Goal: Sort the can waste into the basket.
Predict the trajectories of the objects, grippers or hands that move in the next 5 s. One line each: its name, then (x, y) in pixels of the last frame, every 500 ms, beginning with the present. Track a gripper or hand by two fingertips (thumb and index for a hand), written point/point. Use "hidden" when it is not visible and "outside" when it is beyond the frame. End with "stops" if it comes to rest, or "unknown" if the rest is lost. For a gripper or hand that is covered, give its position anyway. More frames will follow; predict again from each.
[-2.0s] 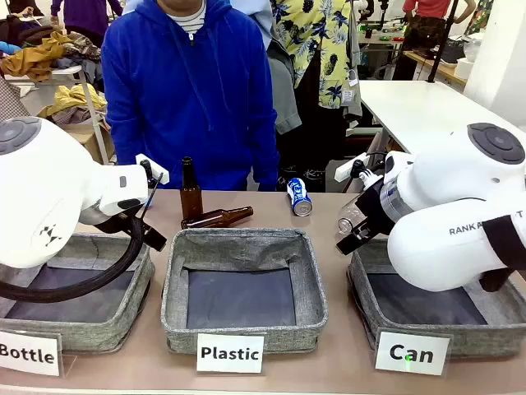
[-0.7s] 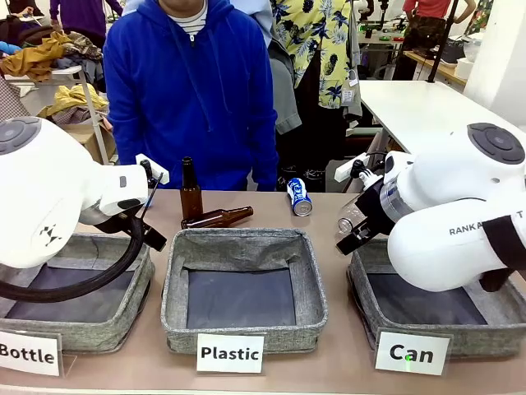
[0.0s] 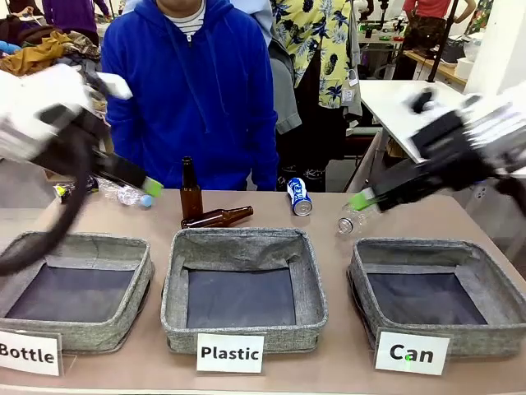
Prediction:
brown glass bottle: (191, 193) (191, 193) (191, 193) (191, 193) (188, 183) (137, 149) (52, 199) (25, 264) (38, 277) (43, 277) (48, 278)
hand on the left: outside outside (185, 151)/(173, 159) (195, 172)/(181, 177) (198, 177)/(185, 178) (152, 143)/(130, 155) (73, 196)/(40, 198) (43, 268)/(3, 263) (52, 252)/(14, 259) (60, 177)/(34, 186) (144, 121)/(144, 130)
robot's left gripper: (161, 193)/(131, 183) outside outside outside outside outside outside outside outside outside outside
robot's right gripper: (374, 211)/(348, 209) (504, 194)/(498, 168) outside outside (449, 159)/(420, 145) (375, 172)/(339, 179) (377, 169)/(342, 173) (327, 166)/(295, 163) (316, 175)/(286, 172) (320, 190)/(290, 188) (319, 197)/(290, 195)

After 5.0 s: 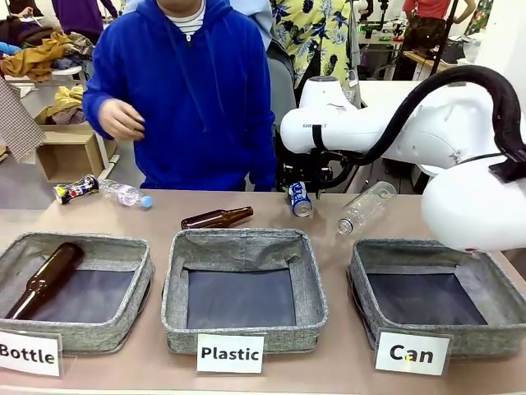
blue and white can: (299, 197) (300, 197) (301, 189) (302, 179) (348, 201) (393, 222) (426, 246) (409, 278) (405, 284) stops
large clear plastic bottle: (367, 207) (367, 207) (367, 207) (367, 207) (367, 207) (367, 207) (367, 207) (367, 207) (355, 198) (312, 189) (263, 221)
hand on the right: outside outside outside outside outside outside (311, 174)/(324, 180) (343, 194)/(374, 201) (341, 191)/(371, 196) (305, 189)/(327, 184) (267, 215)/(289, 220)
robot's right gripper: (319, 197)/(290, 195) (307, 202)/(298, 201) (304, 203)/(302, 203) (310, 189)/(297, 188) (381, 179)/(372, 183) (442, 232)/(442, 242) (435, 231)/(437, 247) (432, 224)/(434, 247) (432, 204)/(447, 197) (453, 178)/(489, 144) (449, 179)/(483, 144)

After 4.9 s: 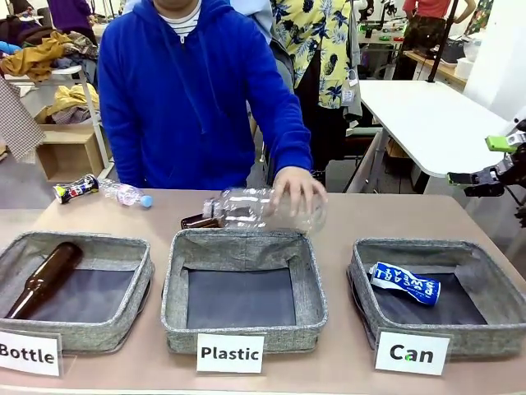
large clear plastic bottle: (267, 210) (248, 267) (239, 302) (239, 310) stops
small plastic bottle with blue cap: (125, 193) (125, 193) (125, 193) (125, 193) (125, 193) (125, 193) (125, 193) (125, 193) (125, 193) (126, 191) (130, 182)
hand on the left: outside outside outside outside outside outside outside (152, 182)/(148, 190) (162, 164)/(160, 176) (148, 188)/(130, 207) (152, 175)/(138, 193)
hand on the right: (270, 210)/(293, 214) (252, 233)/(270, 242) (244, 216)/(257, 224) (243, 165)/(251, 172) (241, 187)/(249, 192) outside outside outside outside outside outside
robot's left gripper: outside outside outside outside (2, 165)/outside outside (29, 164)/(23, 147) (43, 166)/(42, 150) outside outside outside

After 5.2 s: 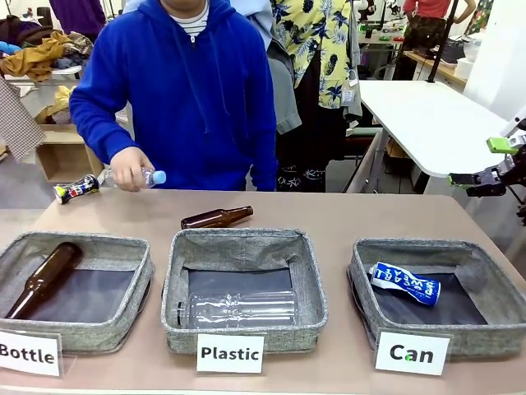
small plastic bottle with blue cap: (132, 178) (176, 206) (220, 234) (226, 264) (224, 281) stops
hand on the left: (154, 170)/(141, 187) (200, 202)/(186, 217) (247, 234)/(232, 247) (239, 216)/(226, 231) (200, 162)/(194, 174) outside outside outside outside outside outside
hand on the right: outside outside outside outside outside outside outside outside outside (215, 160)/(219, 174) (209, 185)/(223, 200)
robot's left gripper: outside outside outside outside outside outside outside (45, 158)/(48, 149) (72, 176)/(64, 164) (85, 194)/(74, 179) (79, 198)/(74, 191)

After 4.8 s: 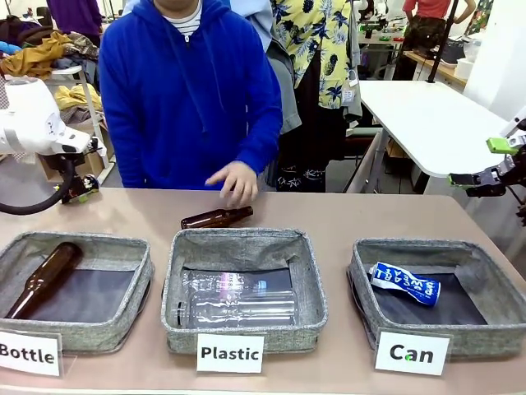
brown glass bottle: (215, 219) (215, 215) (214, 211) (205, 212) (160, 238) (115, 264) (80, 285) (84, 288) stops
black printed can: (77, 189) (68, 176) (59, 163) (52, 153) hidden hidden hidden hidden hidden (73, 156) (248, 152)
hand on the right: (206, 183)/(222, 197) (212, 188)/(224, 205) (219, 193)/(225, 213) (215, 202)/(218, 223) (174, 222)/(174, 244) (133, 243)/(130, 264) (105, 247)/(101, 267) (128, 184)/(131, 198) (179, 142)/(185, 152) (234, 137)/(238, 145) outside
robot's left gripper: (81, 200)/(70, 185) (78, 199)/(72, 189) (73, 194)/(69, 188) (48, 161)/(47, 157) outside outside outside outside outside (55, 167)/(71, 159) (258, 158)/(258, 149)
robot's right gripper: (451, 180)/(485, 146) (451, 180)/(485, 146) (451, 180)/(485, 146) (451, 179)/(486, 146) (451, 179)/(486, 146) (451, 179)/(486, 146) (451, 180)/(486, 146) (451, 180)/(486, 146) (451, 180)/(486, 146) (474, 175)/(510, 140) outside

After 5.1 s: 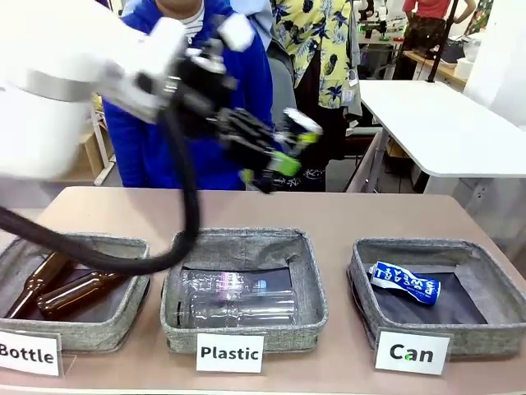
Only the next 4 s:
black printed can: (284, 151) (393, 186) (413, 231) (410, 255) (407, 279) (404, 299) stops
robot's left gripper: (295, 167)/(294, 157) (401, 197)/(394, 187) (420, 243)/(414, 232) (424, 248)/(407, 221) (428, 248)/(414, 224) (400, 230)/(383, 203) (274, 177)/(254, 171) (153, 136)/(144, 151) (82, 124)/(83, 150)
robot's right gripper: outside outside outside outside outside outside outside (412, 183)/(418, 165) (395, 185)/(400, 161)

